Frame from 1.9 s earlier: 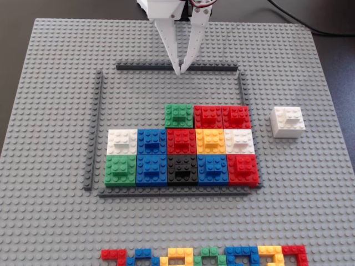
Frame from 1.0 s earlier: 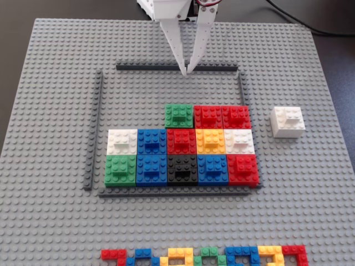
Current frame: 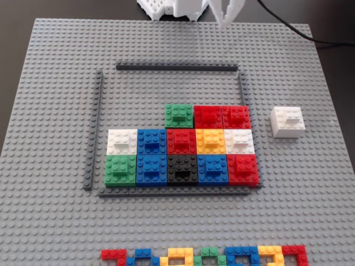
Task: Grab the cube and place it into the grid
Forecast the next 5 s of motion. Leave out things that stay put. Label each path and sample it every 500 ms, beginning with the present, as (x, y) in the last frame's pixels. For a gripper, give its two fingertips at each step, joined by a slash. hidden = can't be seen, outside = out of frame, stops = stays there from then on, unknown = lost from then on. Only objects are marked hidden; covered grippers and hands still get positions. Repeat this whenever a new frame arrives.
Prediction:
white lego cube: (287, 122) (287, 122) (287, 122) (287, 122) (287, 122) (287, 122) (287, 122) (287, 122) (288, 117) (291, 95) (269, 50)
white robot gripper: (222, 28)/(226, 27) (268, 24)/(272, 23) (294, 66)/(298, 65) (288, 87)/(313, 86) (282, 107)/(327, 107) (282, 114)/(330, 114) (283, 117)/(329, 118) (282, 117)/(318, 118) (283, 112)/(302, 111) (286, 87)/(306, 84) (261, 37)/(284, 35)

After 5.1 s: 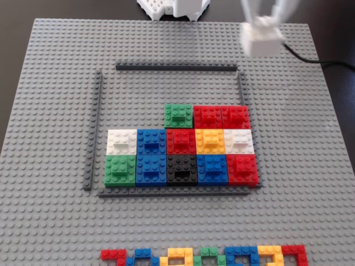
white lego cube: (261, 38) (191, 23) (156, 32) hidden hidden hidden hidden hidden hidden (155, 119) (155, 119)
white robot gripper: (253, 23)/(276, 22) (182, 8)/(202, 7) (146, 19)/(167, 18) (139, 57)/(159, 56) (137, 99)/(155, 99) (141, 107)/(159, 107) (144, 115)/(162, 115) (145, 116)/(163, 116) (145, 116)/(171, 117) (139, 110)/(169, 112) (151, 80)/(171, 81)

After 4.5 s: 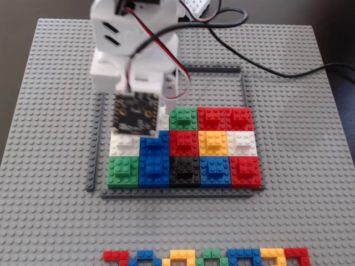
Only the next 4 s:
white robot gripper: (139, 110)/(169, 112) (151, 80)/(171, 81) (162, 50)/(174, 50) (174, 19)/(176, 19) (178, 30)/(181, 28) (176, 64)/(180, 62) (173, 75)/(177, 73) (172, 72)/(176, 70) (171, 70)/(175, 68)

